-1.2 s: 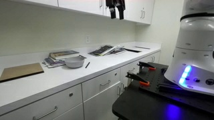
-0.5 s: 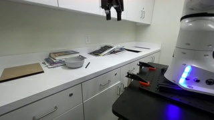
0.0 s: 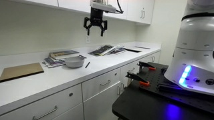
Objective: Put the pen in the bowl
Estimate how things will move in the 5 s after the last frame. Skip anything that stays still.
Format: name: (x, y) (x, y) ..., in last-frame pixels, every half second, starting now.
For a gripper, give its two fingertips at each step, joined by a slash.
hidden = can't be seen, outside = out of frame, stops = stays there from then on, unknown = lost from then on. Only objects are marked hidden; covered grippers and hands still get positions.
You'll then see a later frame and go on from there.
gripper: (101, 36)/(89, 35) (95, 44)/(85, 43) (95, 45)/(84, 44) (97, 50)/(88, 48) (97, 56)/(88, 55) (95, 61)/(87, 60) (93, 62)/(89, 62) (90, 62)/(89, 62) (92, 63)/(87, 62) (92, 64)/(86, 64) (89, 64)/(88, 64)

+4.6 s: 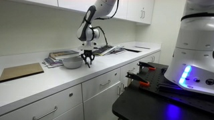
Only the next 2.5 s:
black pen: (88, 65) (87, 64) (89, 55) (80, 56) (73, 59) (74, 63)
gripper: (91, 64)/(86, 64) (89, 63)/(88, 63) (90, 54)/(89, 54) (83, 55)/(82, 55) (76, 58)/(75, 57) (78, 57)/(74, 56)

